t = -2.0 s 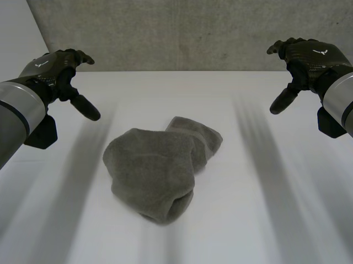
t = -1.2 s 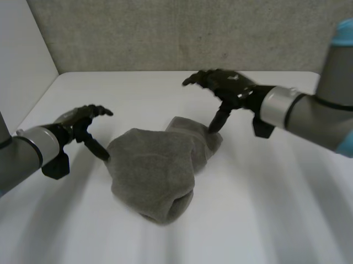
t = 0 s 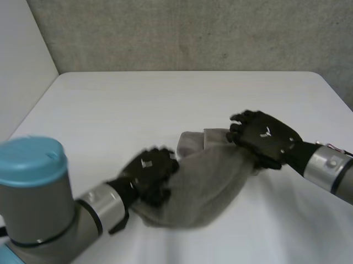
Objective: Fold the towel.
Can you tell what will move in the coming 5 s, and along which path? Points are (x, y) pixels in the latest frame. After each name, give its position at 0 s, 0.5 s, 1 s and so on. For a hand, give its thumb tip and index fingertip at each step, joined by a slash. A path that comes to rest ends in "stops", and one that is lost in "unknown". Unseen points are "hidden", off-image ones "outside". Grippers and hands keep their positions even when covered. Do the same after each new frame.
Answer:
gray towel: (196, 179) (199, 184) (199, 184) (197, 185) (193, 146) (181, 25) (193, 161) (192, 166) (187, 174) (182, 181) (179, 185)
left five-fingered robot hand: (167, 196)/(176, 168) (153, 191)/(175, 140) (155, 215)/(179, 173) (155, 194)/(163, 176) (145, 139)/(151, 123) (117, 40)/(126, 29) (132, 183)/(141, 168) (130, 194)/(153, 153) (132, 200)/(157, 161) (135, 206)/(161, 169) (125, 206)/(140, 186)
right five-fingered robot hand: (255, 162)/(229, 139) (253, 161)/(217, 116) (228, 172)/(198, 137) (234, 162)/(218, 153) (240, 110)/(227, 97) (243, 21)/(238, 7) (224, 175)/(212, 163) (249, 183)/(217, 143) (244, 179)/(217, 154) (238, 175)/(217, 165) (257, 177)/(233, 157)

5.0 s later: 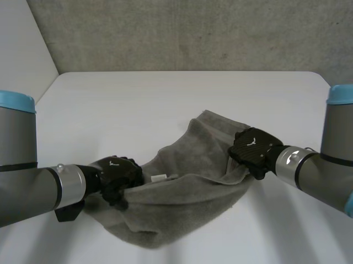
gray towel: (179, 185) (176, 186) (178, 161) (183, 70) (180, 134) (175, 152) (173, 159) stops
left five-fingered robot hand: (125, 206)/(140, 186) (114, 214)/(130, 190) (112, 192)/(125, 175) outside (106, 141)/(114, 124) (109, 186)/(121, 162) (122, 193)/(139, 167) (141, 190)/(157, 168) (131, 190)/(140, 166) (111, 190)/(122, 162) (89, 191)/(104, 162)
right five-fingered robot hand: (257, 177)/(233, 157) (270, 176)/(247, 155) (267, 157)/(245, 139) outside (262, 159)/(244, 141) (262, 175)/(242, 151) (262, 190)/(239, 157) (262, 194)/(239, 160) (262, 195)/(238, 160) stops

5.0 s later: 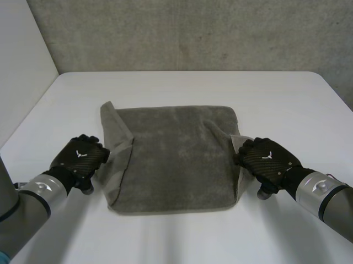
gray towel: (172, 159) (173, 159) (173, 159) (173, 159) (173, 157) (168, 164) (171, 157) (174, 150) (177, 140) (177, 117) (179, 132)
left five-fingered robot hand: (89, 191)/(104, 162) (102, 210)/(123, 178) (103, 199)/(124, 168) (114, 200)/(132, 179) (108, 184)/(120, 170) (99, 203)/(110, 188) (92, 184)/(103, 171) (86, 166)/(95, 153) (82, 144)/(91, 132) (88, 108)/(97, 95) (97, 138)/(106, 123)
right five-fingered robot hand: (261, 196)/(236, 162) (261, 196)/(236, 162) (261, 196)/(236, 162) (261, 196)/(236, 162) (259, 173)/(244, 156) (255, 178)/(237, 166) (260, 160)/(242, 146) (266, 141)/(248, 127) (270, 125)/(252, 110) (271, 117)/(253, 101) (263, 152)/(245, 133)

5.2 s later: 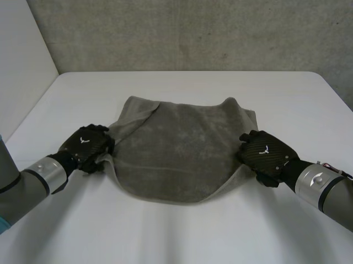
left five-fingered robot hand: (101, 167)/(110, 152) (90, 182)/(101, 164) (90, 182)/(102, 164) stops
right five-fingered robot hand: (258, 177)/(239, 158) (260, 179)/(240, 163) (263, 176)/(246, 158) (266, 173)/(252, 152) (274, 172)/(255, 144) (271, 172)/(250, 139) (277, 168)/(259, 143) (285, 166)/(270, 149) (292, 165)/(277, 152) (289, 173)/(266, 145) (277, 182)/(244, 146)

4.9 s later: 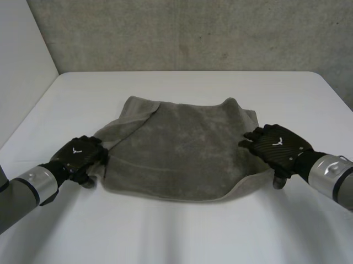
gray towel: (181, 151) (180, 148) (179, 151) (179, 151) (181, 144) (188, 121) (185, 90) (180, 114) (188, 149) (197, 156) (207, 162)
left five-fingered robot hand: (92, 184)/(104, 164) (92, 184)/(104, 164) (88, 190)/(110, 150) (95, 189)/(115, 149) (89, 158)/(99, 145) (87, 100)/(98, 86) (91, 61)/(101, 47) (94, 117)/(105, 102) (103, 172)/(115, 159) (108, 177)/(119, 165) (113, 182)/(123, 171)
right five-fingered robot hand: (277, 186)/(240, 144) (276, 166)/(260, 151) (274, 166)/(260, 153) (271, 169)/(257, 156) (287, 156)/(274, 143) (283, 87)/(271, 75) (283, 54)/(272, 40) (283, 122)/(270, 109) (296, 153)/(281, 140) (316, 146)/(301, 134) (336, 139)/(322, 128)

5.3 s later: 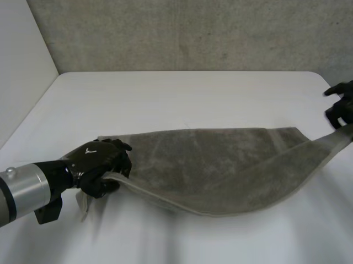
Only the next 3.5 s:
gray towel: (212, 166) (208, 162) (205, 153) (203, 152) (199, 153) stops
left five-fingered robot hand: (116, 185)/(126, 175) (115, 161)/(123, 150) (115, 148)/(121, 134) (116, 146)/(122, 131) (110, 141)/(123, 113) (106, 145)/(121, 106) (106, 157)/(119, 117) (105, 169)/(117, 127)
right five-fingered robot hand: (349, 135)/(334, 124) (300, 130)/(287, 120) (289, 123)/(277, 111) (285, 124)/(274, 110) (288, 124)/(273, 95) (295, 131)/(276, 96) (300, 146)/(281, 115) (305, 161)/(286, 134)

